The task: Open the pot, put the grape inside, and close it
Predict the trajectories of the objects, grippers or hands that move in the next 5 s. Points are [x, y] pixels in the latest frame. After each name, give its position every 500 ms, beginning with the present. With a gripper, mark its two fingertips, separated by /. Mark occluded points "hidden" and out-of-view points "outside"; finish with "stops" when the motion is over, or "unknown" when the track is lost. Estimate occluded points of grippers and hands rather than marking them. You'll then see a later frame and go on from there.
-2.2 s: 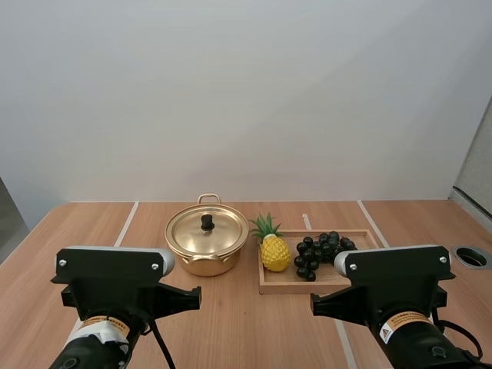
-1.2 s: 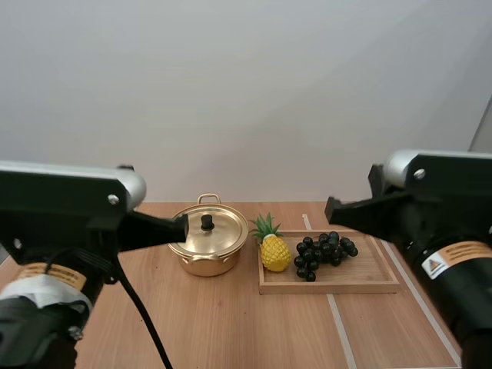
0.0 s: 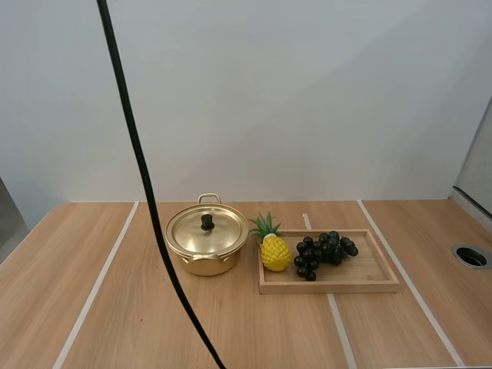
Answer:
gold pot lid with black knob: [207, 229] [207, 229] [207, 229] [207, 229] [207, 229] [207, 229] [207, 229] [207, 229] [206, 228] [202, 207] [191, 135]
robot's left gripper: outside outside outside [143, 70]/[180, 96] [181, 154]/[195, 180] [199, 188]/[210, 211] [204, 196]/[215, 216] [205, 205]/[216, 224] [206, 211]/[216, 224] [208, 197]/[214, 204] [191, 110]/[200, 119]
robot's right gripper: outside outside outside outside [332, 50]/[385, 31] [329, 78]/[378, 55] [329, 79]/[377, 57] [326, 80]/[374, 58] [325, 80]/[373, 59] stops

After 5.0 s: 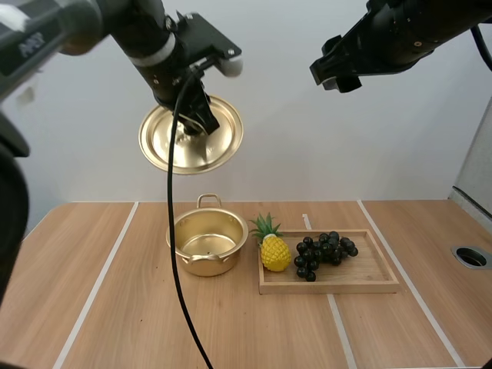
bunch of dark grapes: [324, 254] [324, 254] [324, 254] [324, 254] [324, 254] [324, 254] [324, 254] [322, 254] [320, 254] [320, 254] [325, 220]
robot's left gripper: [191, 110]/[200, 119] outside outside outside stops
robot's right gripper: [323, 80]/[370, 59] [314, 78]/[362, 59] [312, 73]/[363, 64] [331, 117]/[380, 126] [325, 201]/[367, 219] [316, 205]/[353, 227] [312, 219]/[342, 244] [309, 224]/[333, 246] [307, 240]/[329, 262] [313, 250]/[327, 262] [315, 238]/[330, 248]

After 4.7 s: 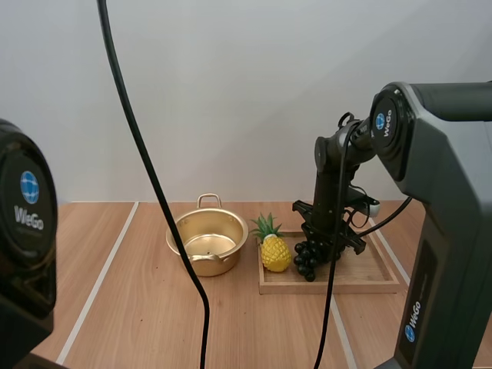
bunch of dark grapes: [321, 254] [327, 197] [338, 65] [222, 88] [195, 161] [193, 206] [202, 223] [204, 234] [204, 239] stops
robot's right gripper: [314, 249]/[328, 260] [319, 205]/[335, 216] [322, 61]/[345, 67] [217, 94]/[234, 92] [189, 169]/[201, 167] [190, 209]/[199, 205] [203, 228]/[211, 223] [210, 245]/[217, 240] [207, 246]/[215, 241] [193, 223]/[217, 210] [205, 169]/[235, 153]

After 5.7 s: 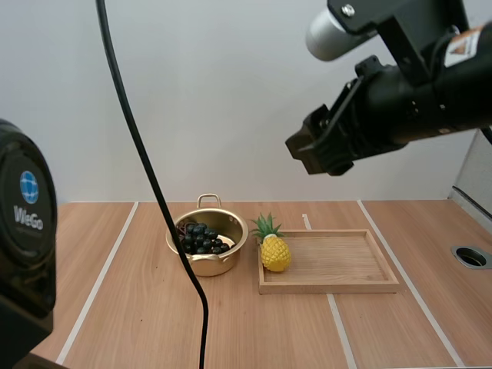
gold pot lid with black knob: hidden hidden hidden hidden [151, 70] [169, 138] [194, 187] [202, 213] [205, 222] [207, 229] [207, 230]
robot's left gripper: outside outside outside outside [133, 26]/[148, 30] [162, 121]/[173, 126] [202, 171]/[209, 178] [205, 199]/[212, 206] [210, 208]/[217, 214] [211, 215]/[217, 220] [211, 216]/[217, 222]
robot's right gripper: [282, 149]/[327, 119] [318, 236]/[360, 198] [342, 220]/[342, 220] stops

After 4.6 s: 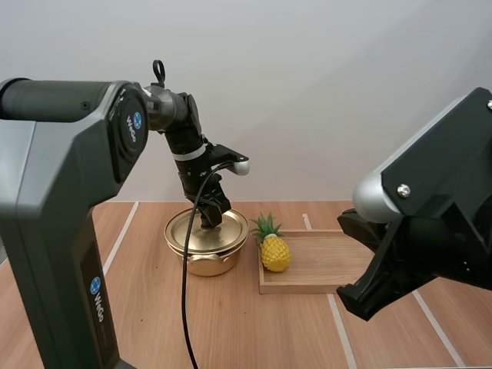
robot's left gripper: [211, 216]/[218, 222] [211, 216]/[217, 222] [213, 216]/[220, 221] [213, 213]/[220, 219] [212, 211]/[217, 218] [212, 215]/[218, 222] [213, 216]/[219, 223] [212, 176]/[231, 195] [195, 31]/[228, 55] outside [165, 27]/[165, 27]

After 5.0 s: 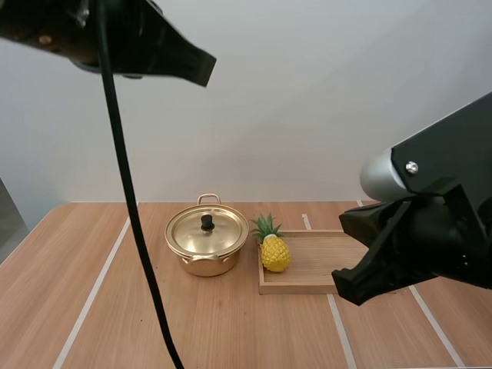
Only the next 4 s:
robot's left gripper: [165, 27]/[165, 27] [135, 72]/[136, 72] [94, 85]/[94, 85] [122, 166]/[122, 166] [147, 233]/[147, 233] [154, 262]/[154, 262] stops
robot's right gripper: [343, 219]/[343, 219] [379, 149]/[379, 149] [432, 114]/[432, 114] [389, 162]/[389, 162] [353, 227]/[353, 227] [354, 271]/[354, 271] stops

